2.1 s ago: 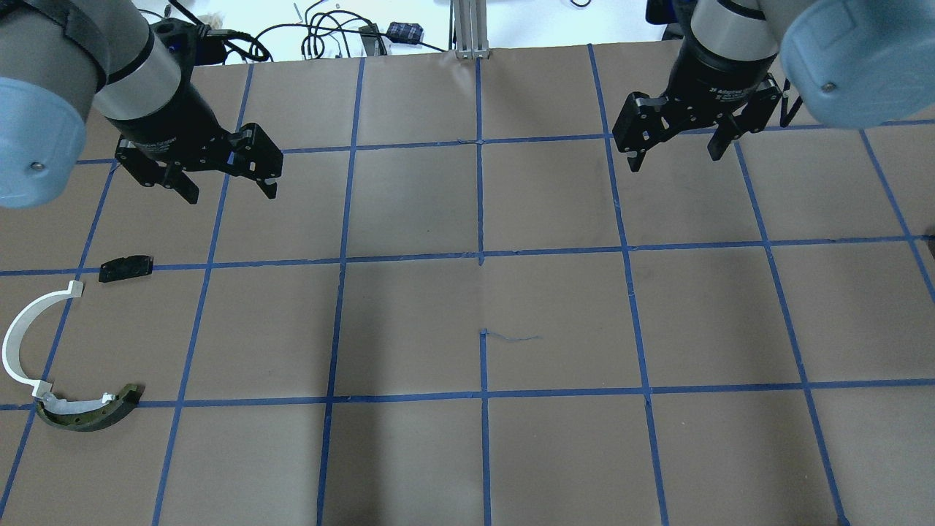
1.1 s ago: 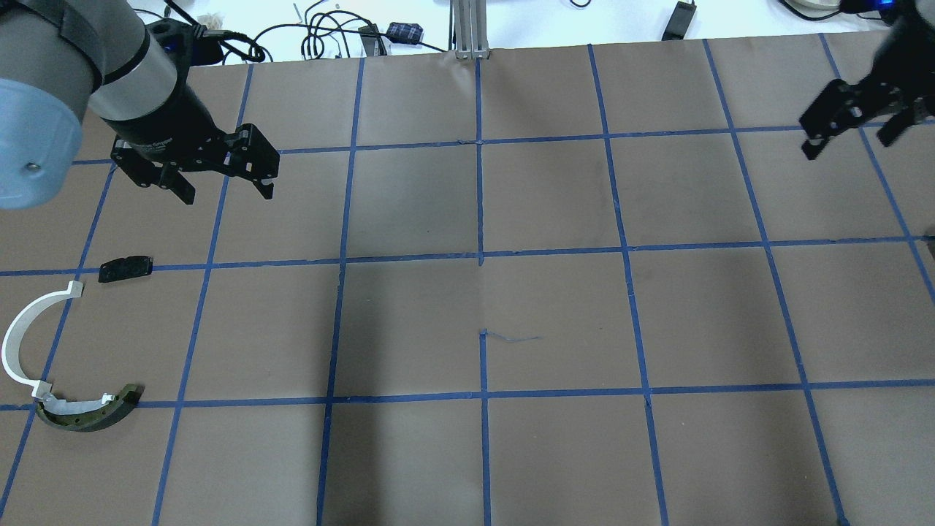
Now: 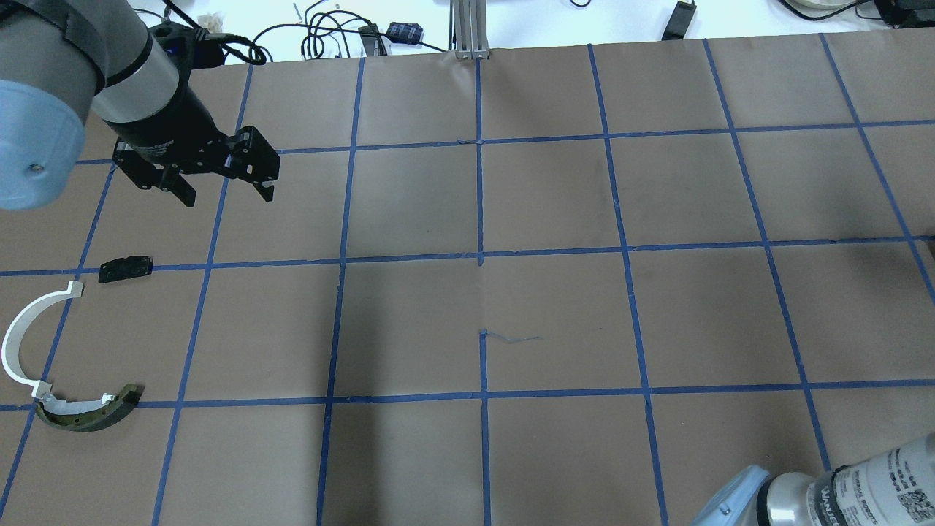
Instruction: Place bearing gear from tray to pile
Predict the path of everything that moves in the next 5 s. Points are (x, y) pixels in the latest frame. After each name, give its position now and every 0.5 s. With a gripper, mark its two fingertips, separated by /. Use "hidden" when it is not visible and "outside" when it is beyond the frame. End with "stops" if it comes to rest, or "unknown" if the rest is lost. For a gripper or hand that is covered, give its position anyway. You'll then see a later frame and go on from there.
robot's right gripper: outside outside outside outside outside outside outside outside (917, 209)/(931, 204) (690, 221)/(704, 218) (504, 280)/(518, 277)

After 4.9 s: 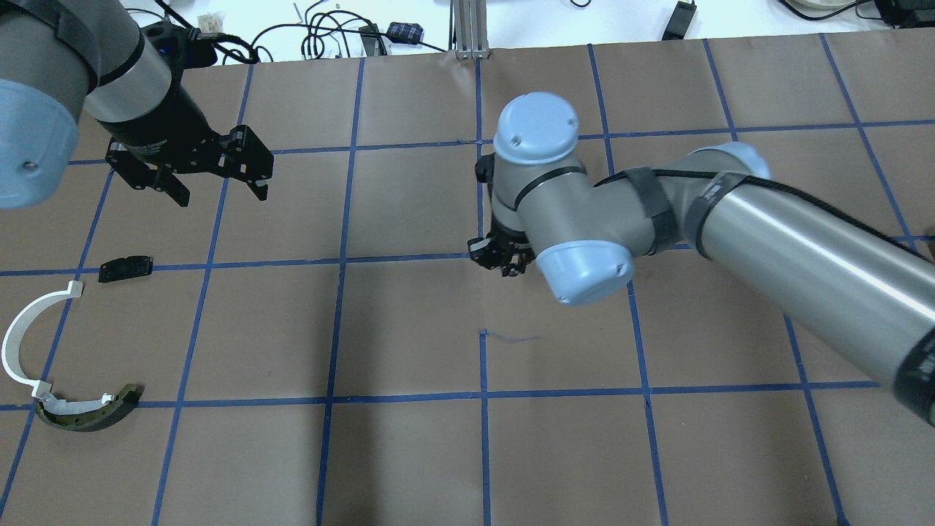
small black bearing gear: (511, 272) (485, 288) (460, 304) (460, 304) (460, 304) (460, 304) (460, 304) (460, 304) (460, 304) (460, 304) (444, 281)
robot's left gripper: (189, 206)/(261, 199) (194, 212)/(264, 205) (199, 215)/(268, 208) (277, 227)/(342, 221) (382, 252)/(439, 251) (420, 273)/(474, 276) (432, 291)/(484, 297) (431, 303)/(479, 309) (436, 305)/(476, 310) (449, 309)/(466, 311) (442, 289)/(456, 290)
robot's right gripper: (517, 271)/(531, 268) (463, 308)/(476, 304) (532, 251)/(580, 238) (737, 213)/(789, 185) (925, 246)/outside outside outside outside outside outside outside

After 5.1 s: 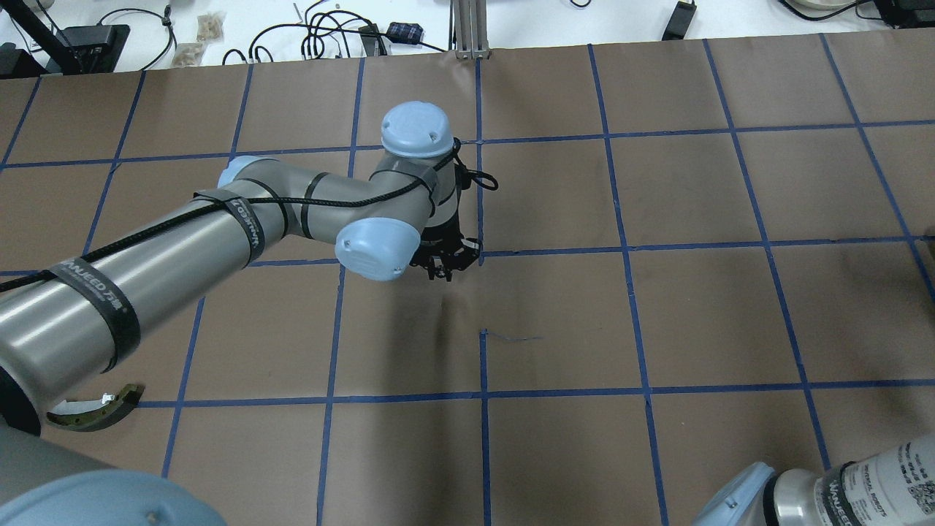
small black bearing gear: (440, 275) (343, 224) (215, 216) (93, 270) (88, 299) (95, 307) (103, 311) stops
robot's left gripper: (434, 278)/(448, 279) (334, 226)/(348, 226) (216, 216)/(230, 215) (93, 277)/(107, 276) (83, 309)/(97, 307) (89, 319)/(102, 317) (74, 320)/(113, 315) (65, 294)/(118, 288) (189, 216)/(242, 215) (321, 221)/(374, 218) (370, 241)/(424, 240)
robot's right gripper: outside outside outside (898, 215)/(904, 204) (674, 207)/(686, 200) (490, 270)/(504, 268) (453, 299)/(470, 297) (517, 229)/(573, 222) (631, 155)/(702, 146) (619, 147)/(693, 132) (619, 149)/(690, 127)

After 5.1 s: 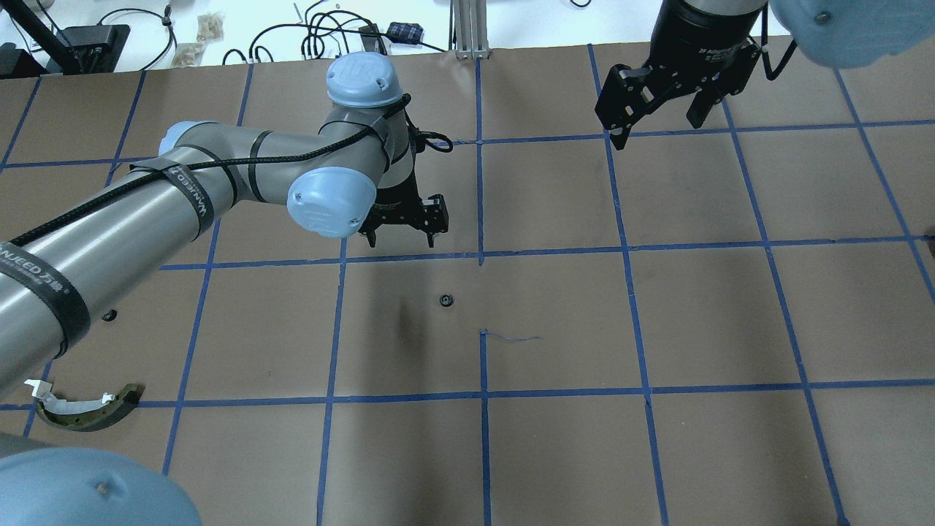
small black bearing gear: (446, 301) (446, 301) (446, 301) (446, 301) (446, 300) (441, 295) (341, 247) (199, 248) (120, 288) (110, 313) (113, 313)
robot's left gripper: (374, 245)/(428, 245) (397, 276)/(449, 277) (413, 302)/(464, 305) (418, 305)/(464, 308) (431, 307)/(455, 308) (438, 300)/(451, 300) (339, 248)/(352, 248) (187, 246)/(201, 246) (110, 302)/(123, 301) (102, 321)/(115, 320) (106, 323)/(119, 322)
robot's right gripper: (620, 146)/(691, 125) (647, 148)/(719, 132) (654, 162)/(731, 147) (653, 165)/(729, 151) (654, 158)/(730, 145) (665, 149)/(743, 133) stops

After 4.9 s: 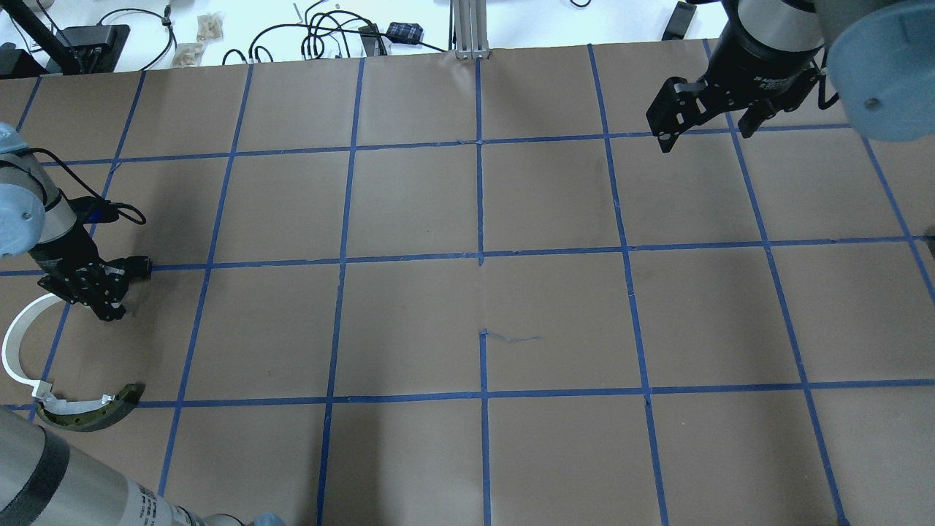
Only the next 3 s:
robot's left gripper: (105, 323)/(118, 322) (108, 323)/(120, 323) (95, 319)/(128, 317) (84, 272)/(138, 269) (125, 191)/(188, 187) (181, 183)/(252, 181) (194, 223)/(268, 221)

